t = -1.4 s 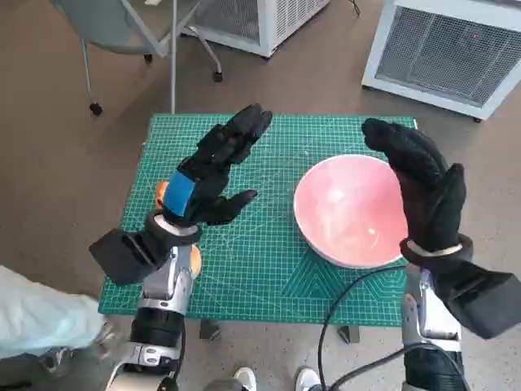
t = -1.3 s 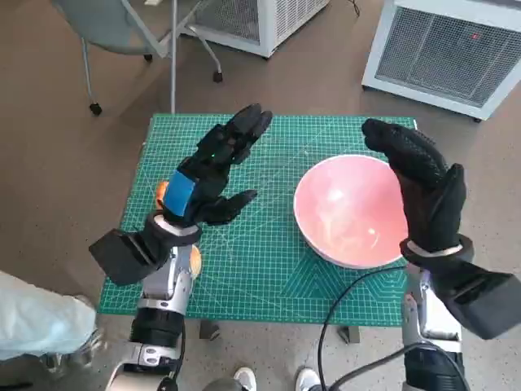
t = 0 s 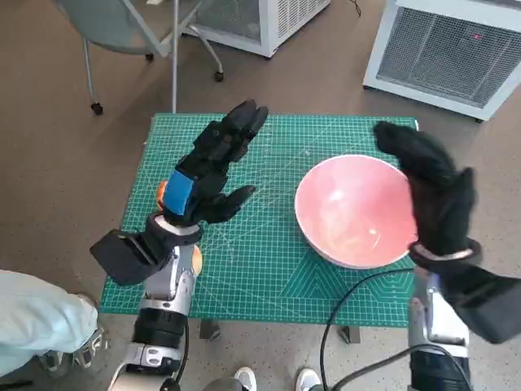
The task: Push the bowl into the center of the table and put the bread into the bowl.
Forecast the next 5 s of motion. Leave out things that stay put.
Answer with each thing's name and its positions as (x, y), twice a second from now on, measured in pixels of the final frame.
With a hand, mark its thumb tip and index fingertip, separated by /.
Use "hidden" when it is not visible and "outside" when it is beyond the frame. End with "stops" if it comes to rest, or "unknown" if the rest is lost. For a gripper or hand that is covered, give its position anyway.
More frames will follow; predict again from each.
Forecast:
pink bowl: (357, 212) (357, 212) (357, 212) (357, 212) (357, 212) (351, 207) (330, 200) (310, 198) (293, 199) (287, 200) (287, 200)
left robot hand: (253, 189)/(265, 110) (250, 188)/(261, 111) (247, 186)/(257, 113) (244, 186)/(253, 112) (242, 185)/(250, 110) (235, 184)/(243, 110) (230, 187)/(235, 113) (220, 192)/(224, 116) (217, 194)/(217, 119) stops
right robot hand: (469, 170)/(377, 128) (489, 174)/(420, 135) (509, 178)/(463, 143) (519, 190)/(482, 154) (498, 181)/(459, 157) (476, 177)/(437, 157) (452, 169)/(413, 152) (430, 162)/(392, 146) (411, 152)/(373, 140) (401, 145)/(362, 136) (428, 129)/(388, 117)

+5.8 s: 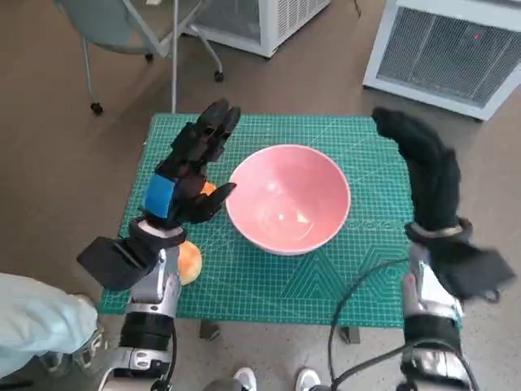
oblong ridged bread: (187, 199) (187, 199) (187, 199) (187, 199) (187, 199) (187, 199) (187, 199) (188, 196) (190, 188) (192, 181) (198, 153)
left robot hand: (234, 185)/(238, 110) (238, 180)/(250, 99) (211, 184)/(221, 105) (182, 189)/(189, 113) (170, 198)/(179, 138) (172, 208)/(191, 164) (181, 212)/(197, 170) (189, 211)/(202, 173) (190, 204)/(205, 167) (192, 198)/(207, 160) (194, 174)/(215, 131)
right robot hand: (451, 152)/(376, 112) (465, 184)/(380, 132) (462, 188)/(378, 133) (458, 189)/(376, 133) (451, 188)/(370, 135) (446, 187)/(366, 138) (445, 185)/(365, 137) (443, 184)/(363, 137) (442, 183)/(361, 137) stops

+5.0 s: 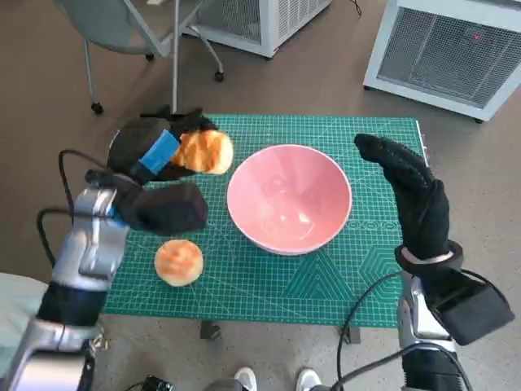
oblong ridged bread: (199, 152) (254, 163) (311, 200) (311, 205) (303, 206) (297, 201) (290, 211) (287, 215) stops
left robot hand: (194, 172)/(216, 129) (240, 184)/(278, 137) (291, 210)/(337, 178) (292, 215)/(337, 180) (280, 218)/(327, 165) (246, 224)/(294, 157) (185, 239)/(229, 168) (160, 258)/(203, 188) (157, 280)/(202, 216) (161, 284)/(210, 232) (173, 285)/(208, 247)
right robot hand: (440, 182)/(357, 138) (441, 184)/(357, 141) (445, 189)/(360, 144) (447, 194)/(363, 149) (448, 196)/(364, 149) (444, 195)/(361, 149) (441, 193)/(358, 149) (436, 189)/(354, 148) (430, 184)/(348, 147) stops

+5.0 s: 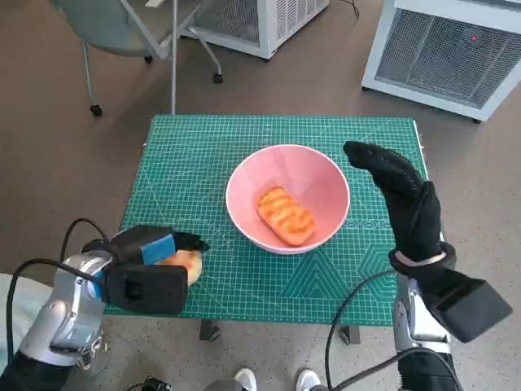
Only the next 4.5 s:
round bread bun: (177, 262) (176, 261) (172, 228) (196, 184) (252, 161) (298, 170) (300, 182) (300, 186) stops
left robot hand: (173, 285)/(208, 247) (167, 279)/(199, 253) (166, 245)/(192, 216) (193, 202)/(215, 171) (247, 180)/(274, 151) (293, 187)/(325, 162) (296, 198)/(328, 163) (295, 201)/(330, 136) (292, 197)/(324, 106) (279, 165)/(283, 60)
right robot hand: (429, 183)/(347, 146) (430, 182)/(348, 146) (432, 182)/(349, 146) (431, 182)/(350, 146) (432, 183)/(350, 146) (437, 187)/(354, 148) (446, 191)/(361, 149) (451, 190)/(366, 145) (459, 186)/(373, 138) (481, 169)/(384, 117)

